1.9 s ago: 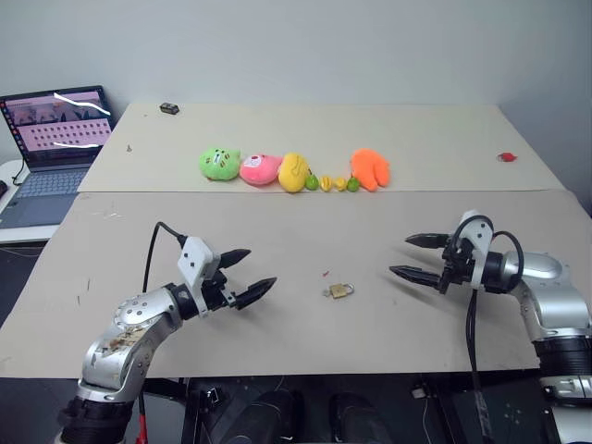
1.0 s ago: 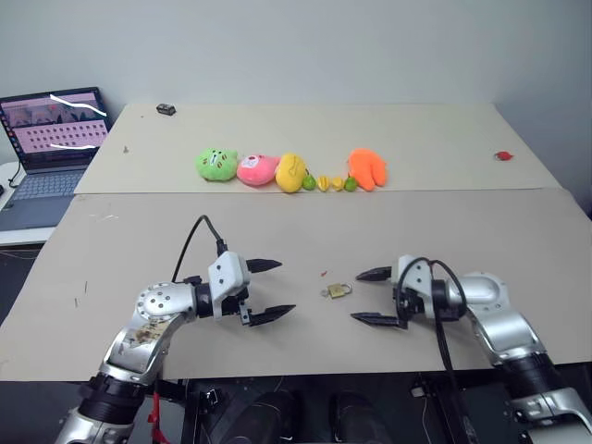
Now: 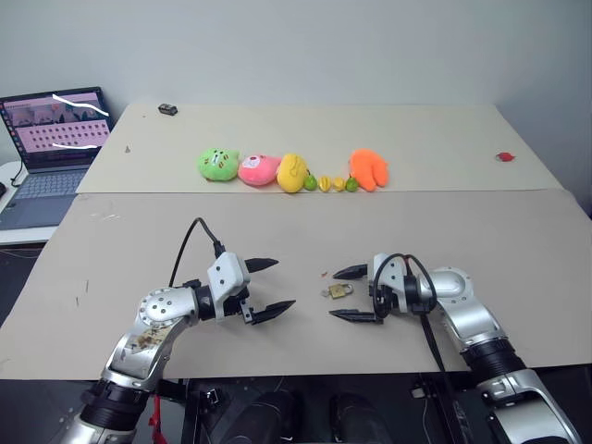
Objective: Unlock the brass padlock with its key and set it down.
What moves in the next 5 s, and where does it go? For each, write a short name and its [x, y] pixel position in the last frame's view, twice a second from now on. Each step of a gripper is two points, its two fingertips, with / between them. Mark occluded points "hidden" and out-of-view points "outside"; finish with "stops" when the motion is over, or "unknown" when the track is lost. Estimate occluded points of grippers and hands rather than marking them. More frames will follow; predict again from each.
brass padlock: [340, 290] [340, 290] [347, 273] [331, 256] [333, 263] stops
small silver key: [326, 293] [326, 289] [330, 272] [314, 254] [315, 261] stops
left gripper: [278, 261]/[296, 300] [278, 259]/[296, 298] [279, 248]/[302, 268] [309, 259]/[317, 263] [308, 258]/[314, 260] [310, 259]/[316, 261] [315, 261]/[321, 263] [310, 260]/[315, 256] [311, 262]/[316, 261] [312, 265]/[316, 265] [310, 262]/[315, 260]
right gripper: [332, 277]/[328, 313] [333, 283]/[330, 298] [339, 265]/[337, 280] [322, 247]/[321, 265] [323, 254]/[322, 271] stops

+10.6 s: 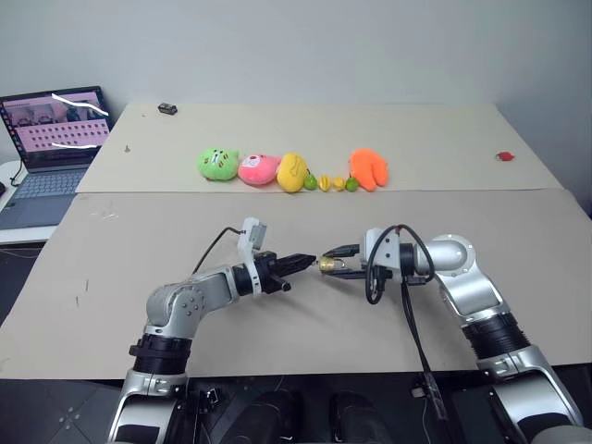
left gripper: [314, 258]/[316, 257] [300, 253]/[304, 253] [294, 232]/[301, 230] [302, 259]/[308, 260] [311, 265]/[315, 265] [317, 265]/[319, 265] [317, 265]/[319, 265] [317, 266]/[320, 267] [318, 266]/[320, 268] [313, 249]/[319, 247] [320, 260]/[327, 259]

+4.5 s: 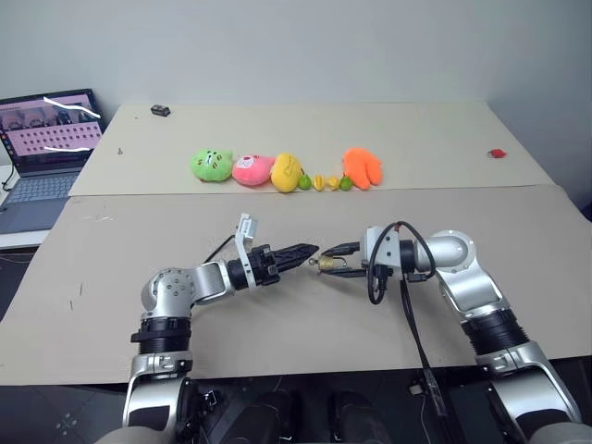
left gripper: [313, 249]/[319, 247] [320, 260]/[327, 259] [325, 261]/[333, 256] [325, 261]/[329, 258] [325, 264]/[329, 262] [317, 262]/[321, 259] [315, 256]/[319, 253] stops
right gripper: [320, 254]/[320, 272] [320, 253]/[320, 271] [320, 253]/[319, 270] [319, 253]/[318, 270] [317, 245]/[317, 275] [346, 238]/[344, 274] [347, 257]/[346, 259] [346, 242]/[346, 244] [330, 265]/[330, 267] [328, 259]/[328, 262] [327, 273]/[327, 275]

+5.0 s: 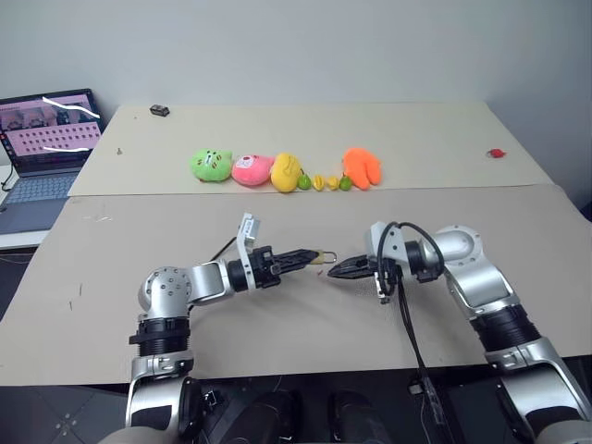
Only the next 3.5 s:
brass padlock: [322, 257] [321, 256] [320, 255] [320, 254] [314, 246] [310, 253] [286, 274] [287, 273]
small silver key: [303, 257] [302, 257] [302, 256] [302, 256] [298, 251] [295, 256] [273, 275] [273, 273]
left gripper: [315, 255]/[319, 253] [314, 255]/[318, 253] [314, 254]/[318, 252] [314, 254]/[318, 252] [309, 248]/[313, 245] [306, 253]/[310, 251] [278, 269]/[283, 266] [247, 256]/[254, 253]
right gripper: [327, 273]/[327, 275] [342, 253]/[342, 256] [335, 254]/[335, 257] [323, 256]/[323, 259] [320, 244]/[321, 247] [333, 245]/[333, 248] [346, 249]/[346, 251] [361, 227]/[361, 229]

